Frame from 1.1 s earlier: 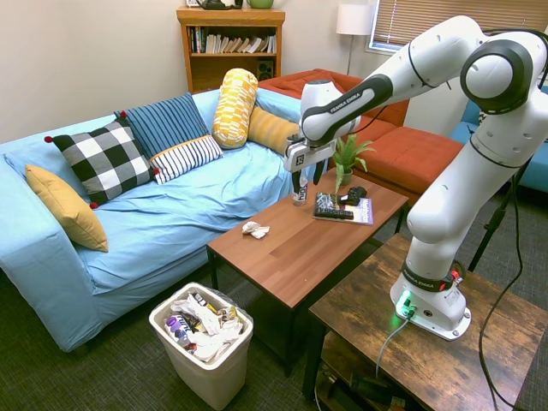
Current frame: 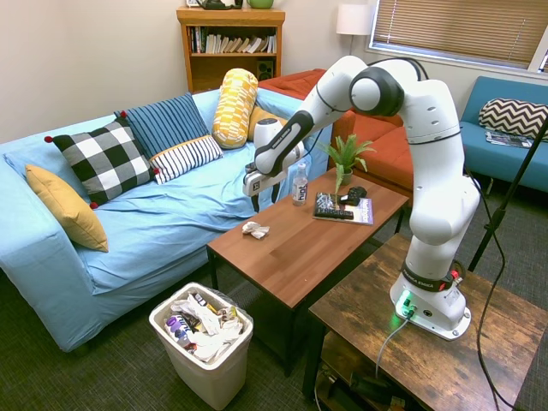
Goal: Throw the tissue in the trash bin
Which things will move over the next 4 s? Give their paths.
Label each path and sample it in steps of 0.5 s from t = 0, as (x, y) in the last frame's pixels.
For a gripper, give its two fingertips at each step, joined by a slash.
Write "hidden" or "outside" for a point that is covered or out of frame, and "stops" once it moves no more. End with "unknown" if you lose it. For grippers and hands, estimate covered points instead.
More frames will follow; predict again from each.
crumpled white tissue: (255, 229) (255, 229) (255, 229) (254, 229) (253, 228) (232, 250) (216, 271) (216, 299) (221, 326)
robot gripper: (257, 212)/(273, 203) (250, 224)/(267, 215) (245, 235)/(261, 226) (246, 233)/(256, 227) (247, 230)/(252, 227) (227, 254)/(231, 250) (211, 277)/(215, 272) (207, 296)/(213, 287) (204, 306)/(214, 289)

